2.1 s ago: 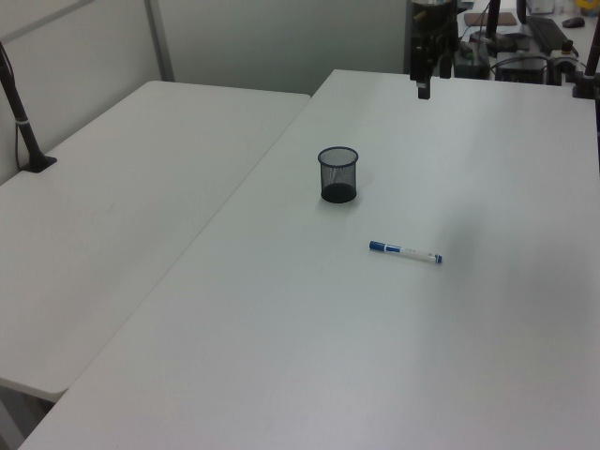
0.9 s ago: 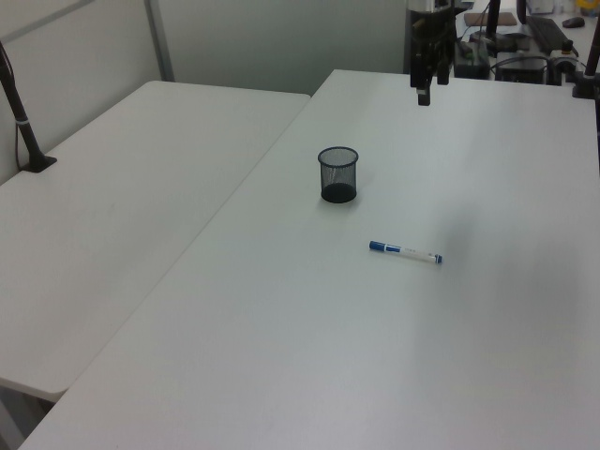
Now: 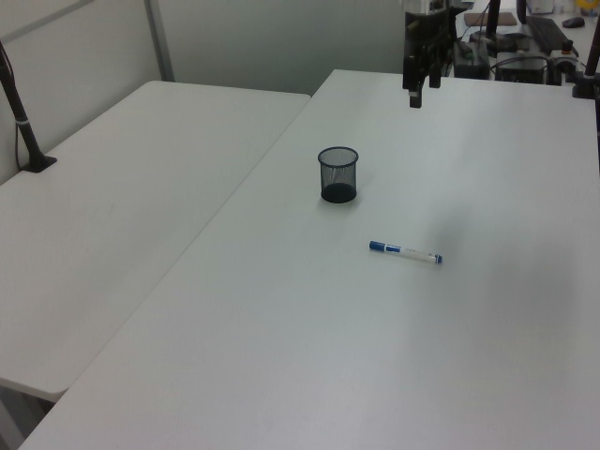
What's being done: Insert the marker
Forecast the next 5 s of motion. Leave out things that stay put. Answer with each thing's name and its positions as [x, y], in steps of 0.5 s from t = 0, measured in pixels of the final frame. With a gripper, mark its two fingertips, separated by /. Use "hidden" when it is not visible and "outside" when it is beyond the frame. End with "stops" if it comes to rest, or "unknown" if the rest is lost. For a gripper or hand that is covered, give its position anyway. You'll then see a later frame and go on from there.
gripper: [434, 89]/[416, 107] [410, 114]/[393, 133] [407, 130]/[390, 149] [400, 154]/[385, 174] [390, 198]/[377, 219] [382, 204]/[370, 224] [383, 211]/[371, 231] [384, 228]/[373, 249] [382, 238]/[377, 250] [383, 241]/[378, 252] [382, 245]/[380, 250]

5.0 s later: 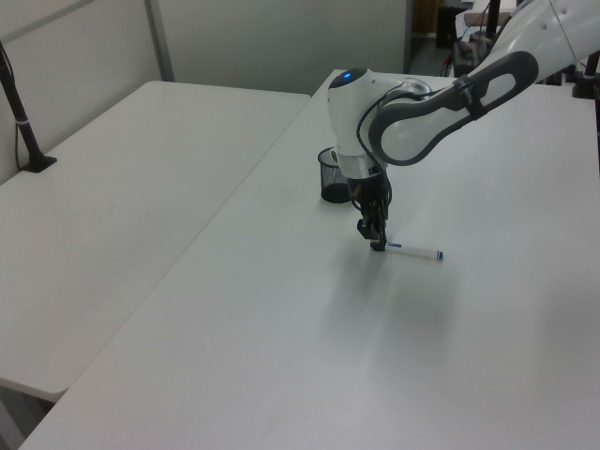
blue and white marker: [407, 249] [393, 217] [370, 163] [353, 88] [345, 86] [327, 124] [326, 146] [334, 165] stops
gripper: [382, 245]/[380, 250] [373, 237]/[370, 241] [348, 155]/[344, 158] [338, 65]/[333, 67] [334, 64]/[330, 66] [314, 104]/[311, 106] [313, 123]/[309, 126] [322, 131]/[312, 139] [330, 108]/[317, 116] [395, 106]/[373, 121] [441, 94]/[423, 113]

